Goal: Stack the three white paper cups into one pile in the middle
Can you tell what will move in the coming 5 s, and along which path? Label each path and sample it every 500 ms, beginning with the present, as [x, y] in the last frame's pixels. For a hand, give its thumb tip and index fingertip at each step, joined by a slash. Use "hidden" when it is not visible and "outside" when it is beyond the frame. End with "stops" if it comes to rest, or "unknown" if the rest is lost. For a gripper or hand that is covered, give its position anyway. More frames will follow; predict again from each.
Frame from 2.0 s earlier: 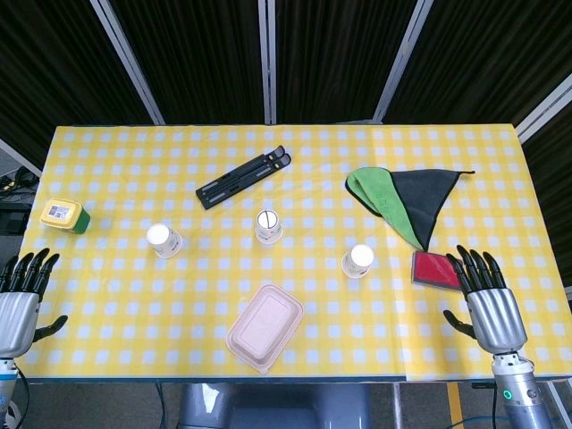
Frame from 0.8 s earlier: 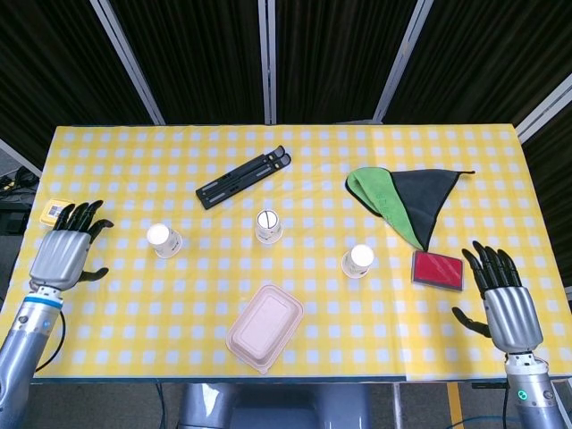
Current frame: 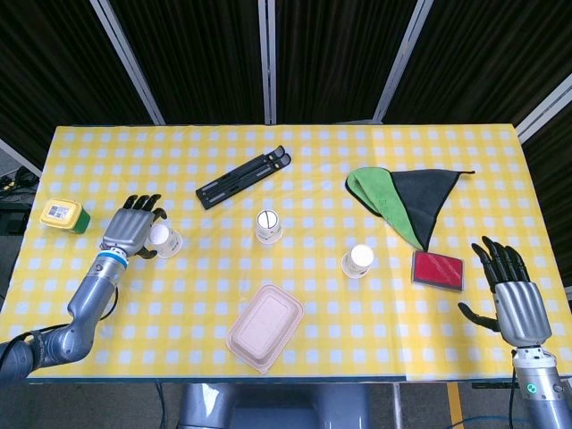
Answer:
white paper cup: [164, 240] [164, 240] [168, 235] [192, 203] [233, 206] [258, 211] [271, 216] [271, 223] stops
left robot hand: [156, 253]/[165, 217] [156, 249]/[164, 220] [158, 241]/[166, 217] [177, 213]/[187, 185] [220, 214]/[231, 188] [247, 218]/[259, 193] [260, 224]/[274, 196] [233, 234]/[246, 176] [137, 259]/[137, 197] [99, 281]/[89, 217] [83, 290]/[68, 225]
right robot hand: [459, 304]/[473, 244] [459, 304]/[473, 244] [460, 304]/[475, 244] [464, 301]/[481, 241] [470, 296]/[490, 236] [474, 293]/[497, 233] [476, 292]/[500, 232] [482, 290]/[507, 231] [471, 290]/[489, 233] [425, 281]/[427, 229] [384, 276]/[377, 234]

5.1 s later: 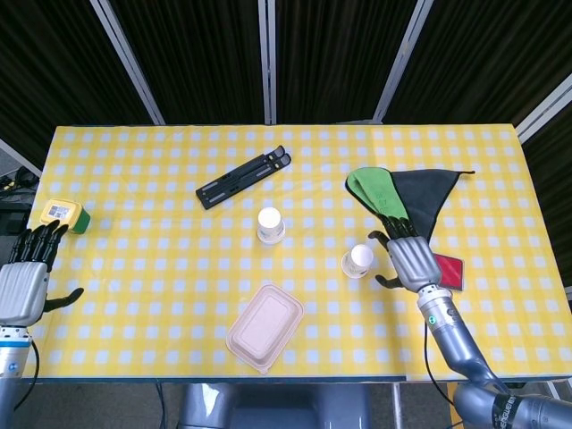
white paper cup: [357, 261] [357, 261] [357, 261] [354, 260] [329, 236] [293, 216] [280, 218] [276, 218] stops
right robot hand: [376, 276]/[369, 236] [368, 273]/[361, 239] [365, 273]/[357, 242] [360, 267]/[354, 241] [339, 248]/[331, 218] [302, 230]/[294, 198] [288, 230]/[279, 201] [284, 229]/[275, 201] [291, 229]/[282, 196] [312, 243]/[302, 198] [315, 236]/[304, 206]

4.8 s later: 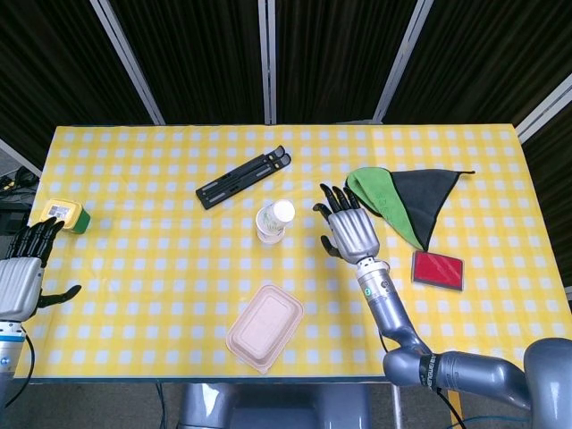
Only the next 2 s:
right robot hand: [323, 237]/[314, 209] [303, 236]/[290, 201] [289, 240]/[274, 206] [294, 246]/[279, 207] [344, 268]/[336, 222]

